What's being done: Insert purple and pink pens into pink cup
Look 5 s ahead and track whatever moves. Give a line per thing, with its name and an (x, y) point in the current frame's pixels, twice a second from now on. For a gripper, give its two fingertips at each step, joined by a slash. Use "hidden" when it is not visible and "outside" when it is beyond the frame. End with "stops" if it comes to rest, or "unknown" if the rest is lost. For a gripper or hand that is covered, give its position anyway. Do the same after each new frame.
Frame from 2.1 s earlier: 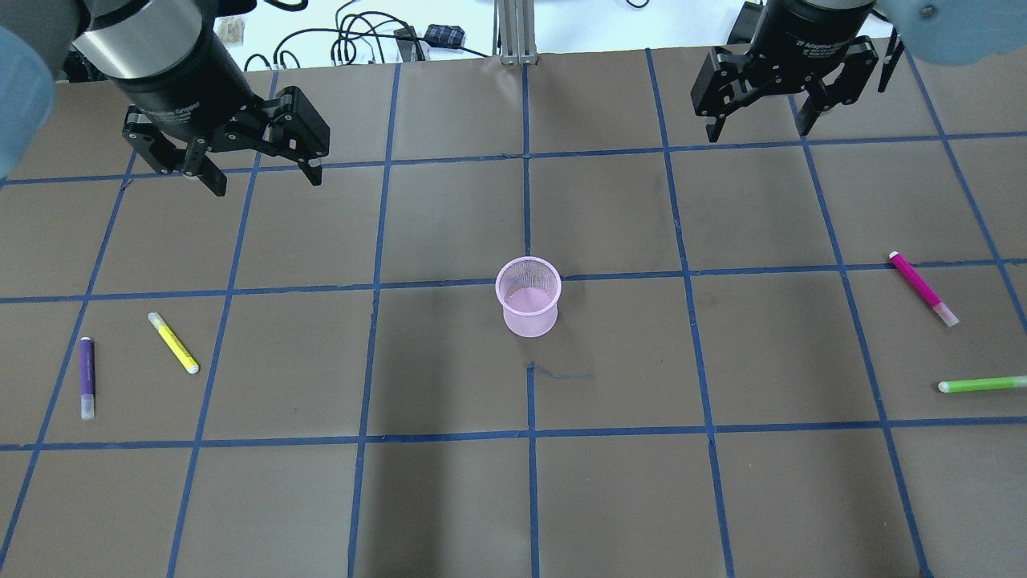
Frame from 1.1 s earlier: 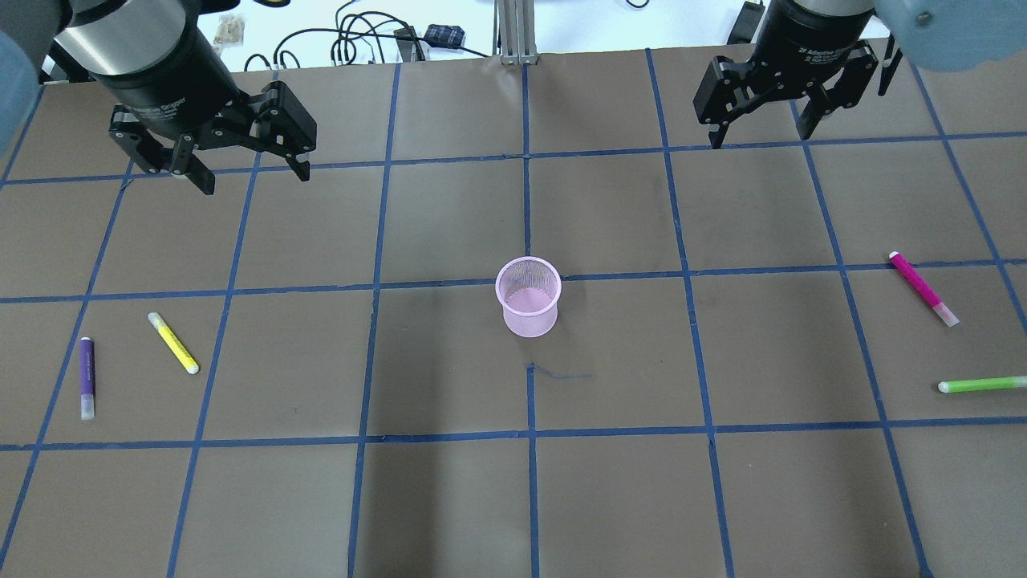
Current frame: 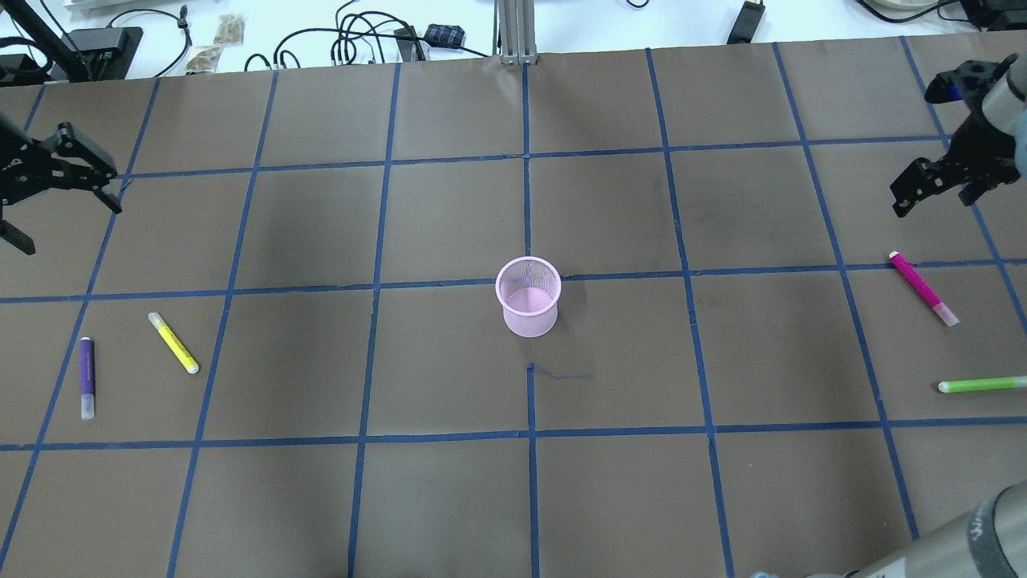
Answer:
pink pen: (923, 289) (923, 289) (923, 289) (927, 278) (932, 264) (937, 251) (877, 172) (700, 135) (587, 146) (539, 194) (528, 230)
purple pen: (87, 377) (87, 377) (87, 377) (88, 377) (90, 377) (91, 377) (93, 377) (95, 373) (97, 351) (99, 313) (141, 277)
robot's left gripper: (38, 252)/(116, 215) (21, 286)/(92, 255) (38, 338)/(99, 308) (62, 380)/(118, 348) (69, 382)/(121, 351) (85, 377)/(122, 355) (93, 376)/(112, 364) (99, 371)/(105, 367) (93, 359)/(98, 356) (92, 309)/(97, 305) (134, 269)/(138, 265)
robot's right gripper: (900, 211)/(962, 201) (887, 254)/(943, 242) (894, 268)/(940, 258) (893, 271)/(933, 262) (903, 271)/(921, 268) (917, 247)/(928, 245) (869, 150)/(880, 148) (680, 93)/(690, 90) (552, 133)/(563, 130) (526, 175)/(538, 172) (515, 216)/(527, 213)

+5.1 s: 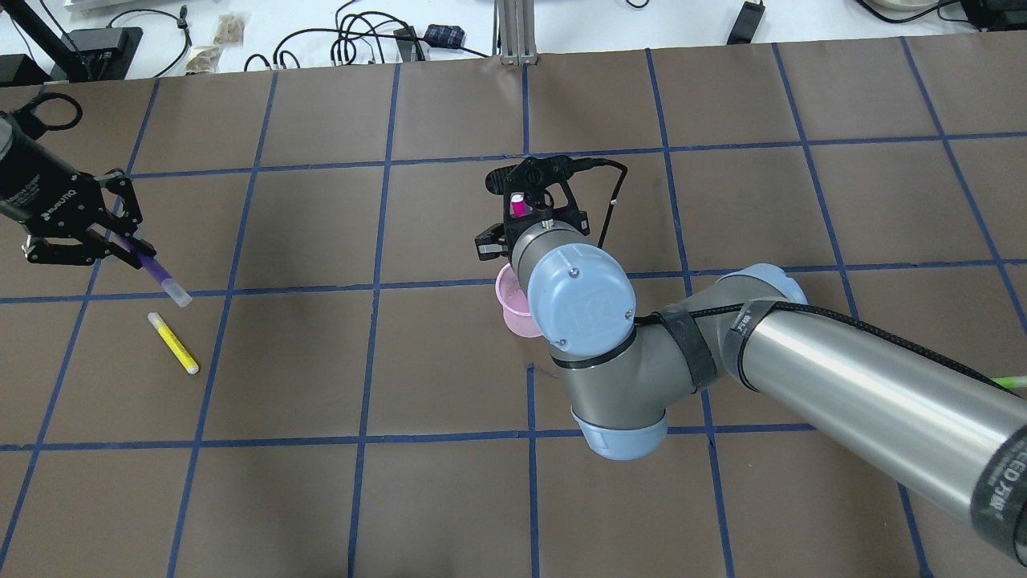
pink pen: (526, 238) (527, 263) (528, 287) stops
purple pen: (152, 268) (246, 258) (339, 248) (407, 252) (472, 262) (504, 286) (507, 290) (512, 289) hidden (520, 294) (520, 294)
robot's left gripper: (147, 264)/(151, 260) (220, 253)/(225, 247) (315, 246)/(318, 241) (386, 241)/(388, 235) (452, 257)/(453, 252) (482, 285)/(483, 279) (483, 290)/(484, 285) (490, 286)/(491, 281) (501, 292)/(501, 287) (490, 301)/(499, 249) (408, 270)/(438, 213)
robot's right gripper: (516, 221)/(528, 219) (517, 235)/(528, 233) (512, 222)/(560, 214) (570, 186)/(630, 180) (679, 139)/(742, 132) (720, 107)/(792, 100) (728, 146)/(803, 139) stops

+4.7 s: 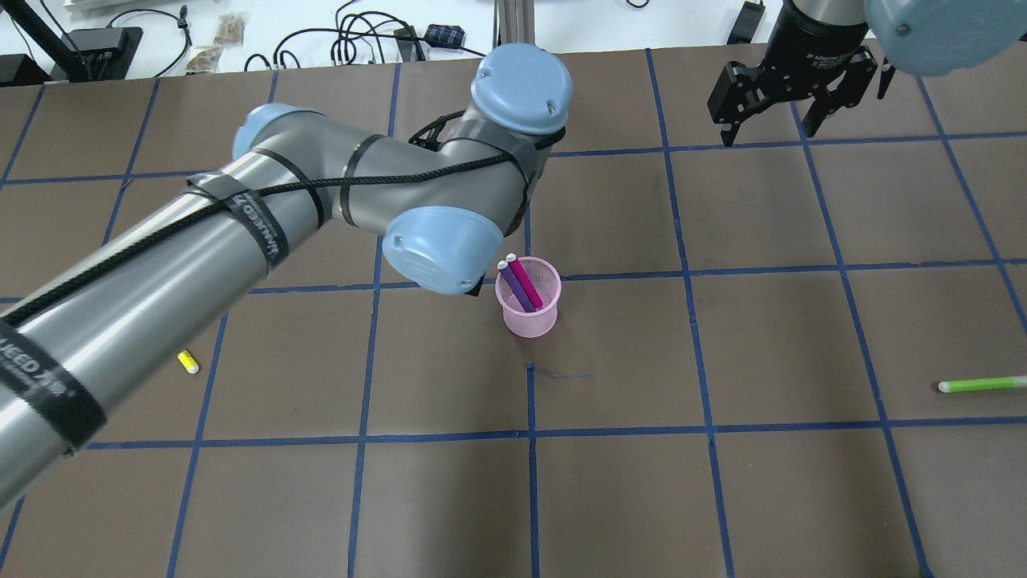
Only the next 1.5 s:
robot's left gripper: (471, 289)/(485, 230) (347, 259)/(394, 207) (212, 235)/(295, 204) (197, 216)/(282, 207)
robot's right gripper: (728, 141)/(802, 133) (728, 137)/(804, 128) (729, 123)/(809, 119) (722, 121)/(804, 118)

